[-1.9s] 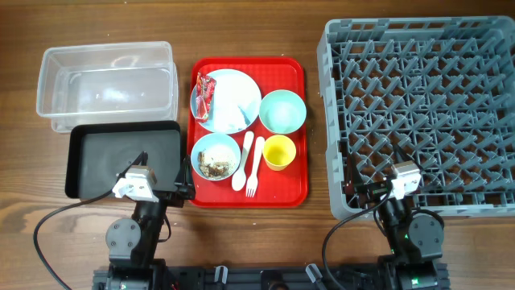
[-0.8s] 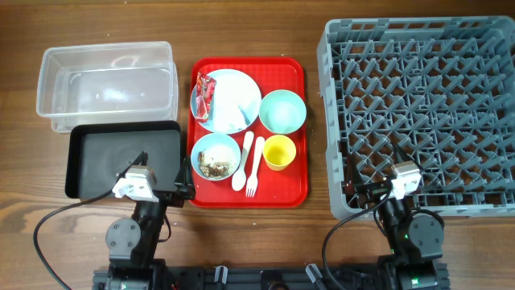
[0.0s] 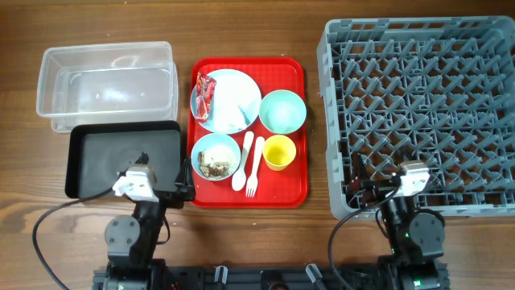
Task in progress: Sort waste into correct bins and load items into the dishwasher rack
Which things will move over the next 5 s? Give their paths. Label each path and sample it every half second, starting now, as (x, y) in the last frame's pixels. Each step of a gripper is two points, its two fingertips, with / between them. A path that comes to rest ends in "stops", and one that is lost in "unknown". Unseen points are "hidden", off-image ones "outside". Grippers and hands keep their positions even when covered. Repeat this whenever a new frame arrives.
crumpled white napkin: (231, 116) (231, 116) (231, 116) hidden hidden (139, 81) stops
red wrapper: (204, 97) (204, 97) (204, 97) (204, 97) (204, 97) (204, 97) (204, 97) (205, 97) (199, 85) (180, 53) (139, 87)
robot's left gripper: (147, 154)/(187, 157) (146, 137)/(187, 133) (164, 103)/(202, 96) (223, 109)/(247, 108) (181, 69)/(184, 69) (153, 77)/(180, 68) (188, 101)/(216, 97) (196, 103)/(221, 100) (208, 106)/(218, 105) (185, 72)/(185, 72) (119, 90)/(136, 75)
robot's right gripper: (357, 151)/(399, 147) (362, 137)/(407, 136) (359, 131)/(403, 131) stops

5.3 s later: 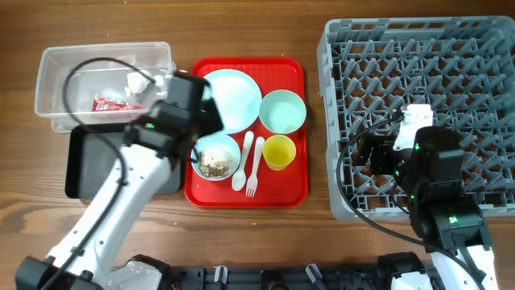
light blue bowl: (216, 156) (209, 155) (184, 151) (159, 146) (156, 151) (153, 142) (154, 134) (157, 134) (196, 146) (212, 151) (216, 152)
rice and food scraps: (216, 163) (209, 161) (183, 156) (158, 151) (146, 163) (142, 170) stops
robot's left gripper: (180, 122)/(212, 112) (235, 156)/(248, 156) (240, 158)/(240, 158) (187, 133)/(187, 133) (158, 135)/(158, 135) (149, 125)/(149, 125) (144, 115)/(144, 115) (144, 115)/(144, 115) (203, 134)/(203, 134) (231, 145)/(232, 145) (237, 122)/(256, 120)

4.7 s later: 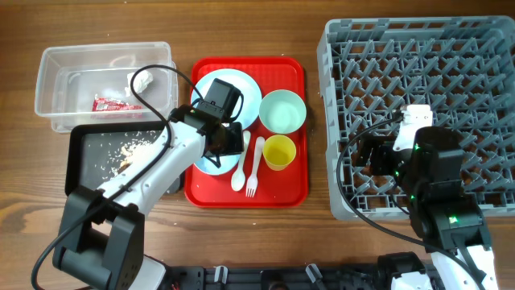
yellow cup: (279, 152) (279, 152) (272, 140) (293, 105) (303, 116) (311, 118) (362, 133) (410, 156) (410, 162) (403, 162) (403, 162)
robot's left gripper: (224, 146)/(238, 145) (254, 144)/(272, 144) (260, 143)/(260, 143) (287, 113)/(287, 113) (294, 120)/(294, 120) (291, 119)/(295, 117) (196, 128)/(219, 119) (173, 125)/(202, 115) (173, 125)/(202, 115) (164, 135)/(195, 123) (143, 143)/(177, 122)
robot's right gripper: (359, 132)/(403, 132) (359, 132)/(403, 132) (359, 128)/(404, 128) (298, 144)/(314, 119) (298, 134)/(308, 106) (300, 129)/(308, 111) (339, 124)/(362, 121) (403, 153)/(428, 165) (403, 158)/(428, 169) (396, 115)/(432, 130) (286, 107)/(317, 105)

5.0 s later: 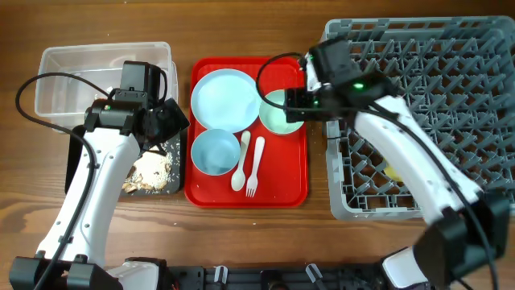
light blue bowl: (216, 152) (216, 152) (216, 152) (216, 152) (216, 152) (216, 152) (216, 152) (216, 156) (368, 47) (427, 41) (430, 47)
mint green bowl: (282, 112) (282, 112) (303, 82) (321, 74) (340, 65) (358, 56) (349, 69) stops
robot's left gripper: (143, 143)/(177, 122) (142, 144)/(178, 121) (142, 144)/(178, 121) (142, 143)/(178, 120) (142, 143)/(178, 120) (142, 143)/(178, 120) (125, 158)/(161, 132) (105, 167)/(134, 134) (105, 165)/(134, 133) stops
robot's right gripper: (286, 107)/(317, 105) (293, 122)/(306, 124) (327, 90)/(327, 90) (406, 15)/(407, 15) (396, 35)/(397, 35) (372, 60)/(385, 56) (282, 103)/(306, 94) (239, 152)/(239, 152) (394, 31)/(394, 31) (448, 37)/(449, 37) (442, 39)/(442, 39)

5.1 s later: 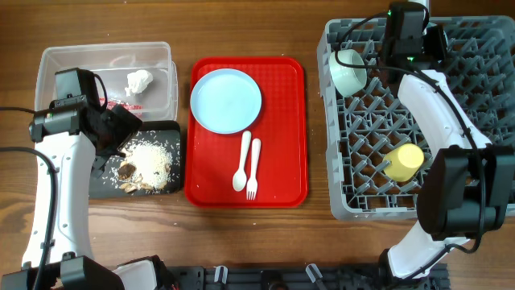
light blue bowl: (430, 47) (400, 61) (387, 70) stops
white plastic fork: (253, 169) (253, 169) (253, 169) (254, 169) (256, 169) (258, 168) (344, 132) (344, 137) (346, 145) stops
white plastic spoon: (242, 161) (242, 161) (242, 161) (242, 161) (242, 161) (242, 161) (242, 161) (242, 161) (242, 161) (249, 164) (302, 150)
robot's right gripper: (441, 38)/(441, 38) (411, 50)/(424, 45) (324, 97)/(350, 93) (238, 167)/(262, 164) (250, 173)/(265, 173) (259, 172)/(262, 172) (344, 134)/(347, 134) (344, 135)/(362, 135) (252, 120)/(273, 114) (243, 161)/(254, 159) (293, 132)/(295, 132)

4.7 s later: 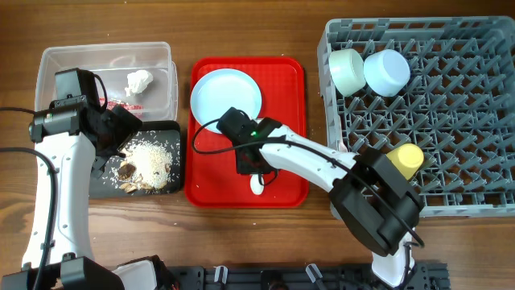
white plastic spoon: (254, 165) (333, 140) (350, 145) hidden hidden (350, 150) stops
light blue plate: (226, 101) (226, 101) (226, 101) (226, 101) (226, 101) (250, 106) (354, 106) (381, 94) (360, 78) (285, 181) (272, 193)
robot's left gripper: (104, 162)/(133, 129) (104, 162)/(133, 129) (104, 162)/(133, 129) (115, 155)/(148, 127) (119, 153)/(153, 126) stops
robot's right gripper: (255, 165)/(258, 165) (342, 125)/(344, 125) (348, 138)/(361, 138) (266, 87)/(284, 85) (248, 103)/(264, 101) (270, 116)/(271, 116) (419, 84)/(420, 84) (425, 105)/(425, 105) (399, 84)/(403, 85) (371, 95)/(377, 94) (278, 156)/(292, 148)

